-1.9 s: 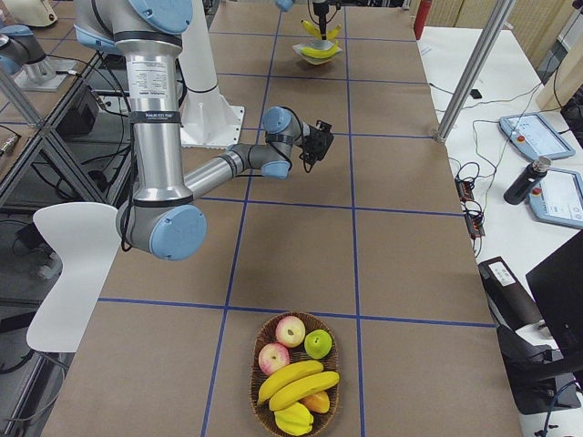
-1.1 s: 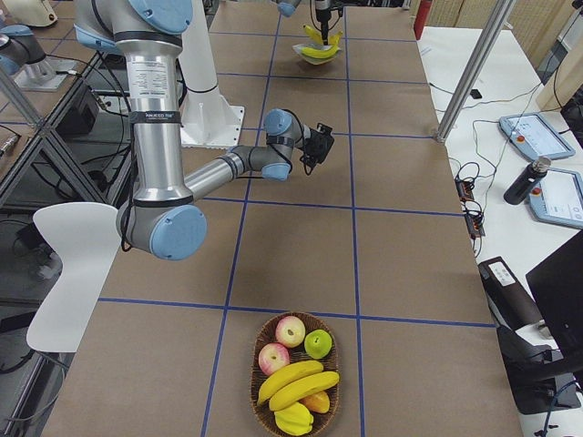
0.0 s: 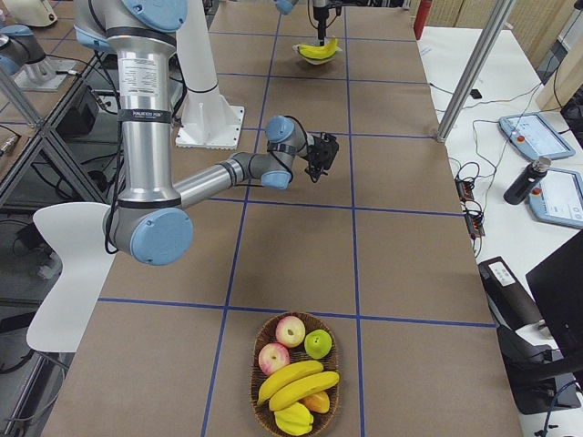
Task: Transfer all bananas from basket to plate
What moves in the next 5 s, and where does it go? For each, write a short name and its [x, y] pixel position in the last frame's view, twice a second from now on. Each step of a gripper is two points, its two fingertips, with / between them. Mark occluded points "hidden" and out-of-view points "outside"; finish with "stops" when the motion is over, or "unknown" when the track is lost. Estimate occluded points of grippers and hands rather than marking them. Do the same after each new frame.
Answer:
yellow banana: [303, 389] [303, 389] [303, 389] [303, 389] [303, 389] [303, 389] [303, 389] [303, 389] [303, 389] [305, 386] [313, 377]
robot's right gripper: [336, 151]/[326, 174] [338, 194]/[331, 219] [334, 263]/[333, 294] [320, 321]/[325, 356] [319, 349]/[328, 385] [316, 353]/[326, 386] [320, 354]/[332, 383] [318, 359]/[330, 387] [317, 365]/[328, 391] [314, 371]/[324, 394] [316, 377]/[322, 391]

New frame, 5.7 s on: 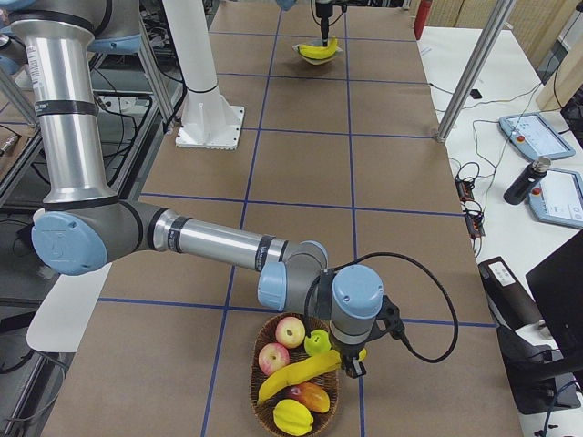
yellow banana: [324, 363] [338, 298] hidden hidden hidden [347, 114] [339, 103] [330, 92] [325, 87] [323, 84] [321, 82]
robot's left gripper: [323, 37]/[323, 45] [328, 40]/[327, 48] [330, 55]/[329, 62] [328, 65]/[326, 70] [327, 68]/[325, 72] [326, 69]/[323, 73] [320, 76]/[313, 76] [315, 79]/[307, 78] [312, 81]/[304, 78] [314, 83]/[306, 81] [311, 87]/[305, 86]
robot's right gripper: [339, 349]/[345, 365] [357, 283]/[360, 298] [364, 204]/[365, 218] [364, 155]/[367, 167] [360, 128]/[360, 139] [349, 108]/[349, 119] [338, 93]/[337, 104] [335, 88]/[334, 98] [335, 82]/[334, 92] [332, 80]/[330, 90] [330, 80]/[329, 90]

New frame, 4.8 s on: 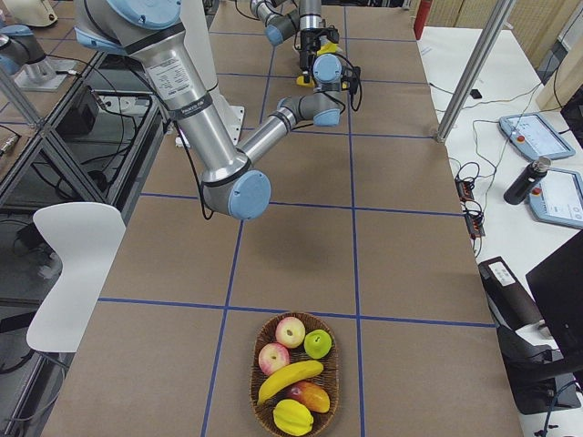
yellow banana: [322, 82] [321, 82] [320, 82] [329, 69] [330, 56] [327, 43] [322, 47] [319, 50] stops
robot's left gripper: [314, 85]/[306, 83] [310, 88]/[306, 88] [309, 87]/[307, 87] [320, 73]/[319, 74] [325, 54]/[324, 58] [318, 43]/[317, 49] [313, 43]/[312, 50] [313, 44]/[311, 52] [314, 43]/[312, 51] [318, 38]/[313, 55] [323, 43]/[319, 60]
robot's right gripper: [331, 80]/[329, 90] [331, 77]/[328, 92] [328, 74]/[325, 99] [335, 95]/[331, 119] [340, 104]/[335, 128] [342, 106]/[336, 130] [341, 106]/[335, 129] [340, 105]/[334, 129] [338, 105]/[333, 129] [338, 105]/[332, 129] [338, 112]/[332, 136]

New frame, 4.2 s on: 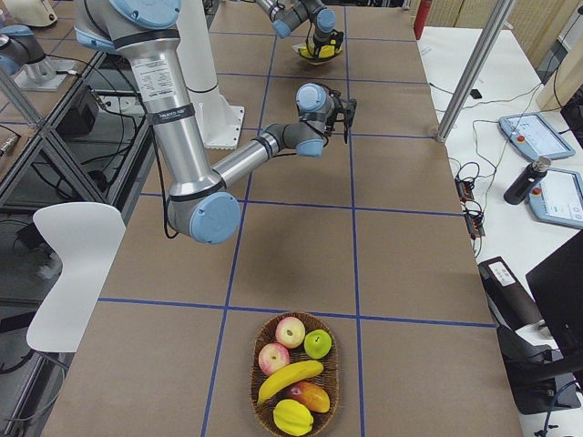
robot's left gripper: [316, 41]/[313, 52] [321, 40]/[316, 56] [323, 48]/[319, 63] [323, 53]/[319, 67] stops
robot's right gripper: [338, 105]/[333, 129] [338, 105]/[332, 129] [338, 134]/[332, 158] [332, 203]/[327, 230] [312, 288]/[313, 320] [282, 335]/[288, 369] [277, 346]/[287, 380] [282, 348]/[293, 382] [282, 354]/[293, 387] [278, 356]/[287, 387] [282, 362]/[287, 378]

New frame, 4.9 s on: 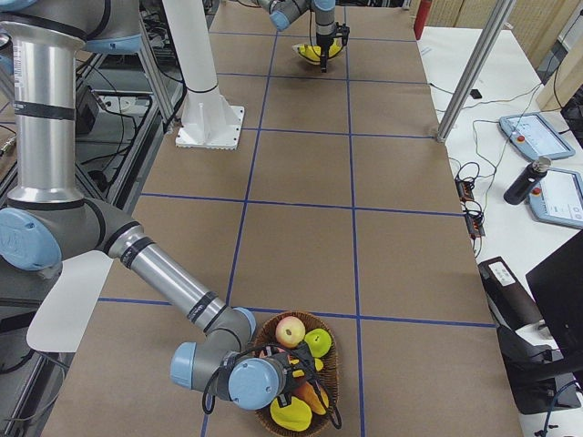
yellow banana: [289, 376] [308, 353] [327, 330] [342, 281] [355, 210] [367, 139] [356, 110] [338, 91] [334, 85] [331, 81] [327, 78]
robot's left gripper: [324, 57]/[322, 70] [325, 57]/[322, 71] [325, 58]/[323, 71] [328, 62]/[326, 73] [331, 69]/[331, 77] [332, 69]/[333, 77] [331, 71]/[333, 74] [328, 71]/[333, 71] [330, 77]/[338, 75] stops
robot's right gripper: [282, 362]/[286, 378] [288, 361]/[293, 377] [310, 334]/[315, 351] [345, 257]/[346, 273] [373, 169]/[373, 182] [365, 123]/[364, 134] [342, 96]/[340, 107] [329, 83]/[328, 94] [324, 77]/[323, 88] [322, 74]/[321, 84] [318, 72]/[318, 83]

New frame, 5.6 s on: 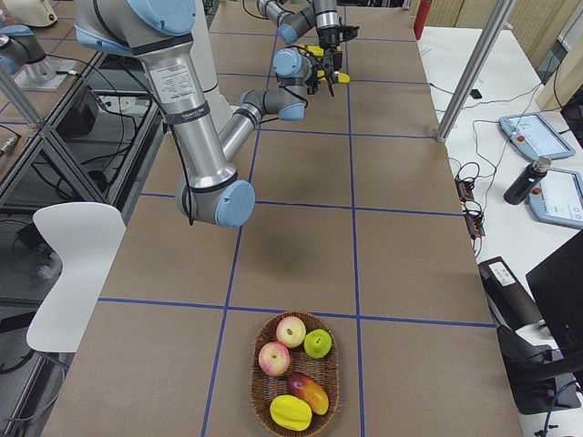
yellow banana: [328, 76] [326, 77] [326, 71] [330, 58] [332, 48] [329, 42] [325, 36] [323, 35] [323, 38] [323, 42] [322, 45]
robot's left gripper: [330, 84]/[335, 83] [329, 84]/[333, 83] [329, 80]/[333, 79] [338, 62]/[340, 63] [331, 41]/[333, 45] [322, 29]/[322, 35] [322, 29]/[321, 35] [329, 37]/[327, 43] [328, 45]/[326, 49] [325, 48]/[323, 52] [323, 48]/[320, 52]
robot's right gripper: [317, 72]/[318, 83] [313, 67]/[316, 90] [310, 80]/[312, 105] [323, 109]/[323, 134] [330, 124]/[328, 149] [333, 131]/[331, 156] stops

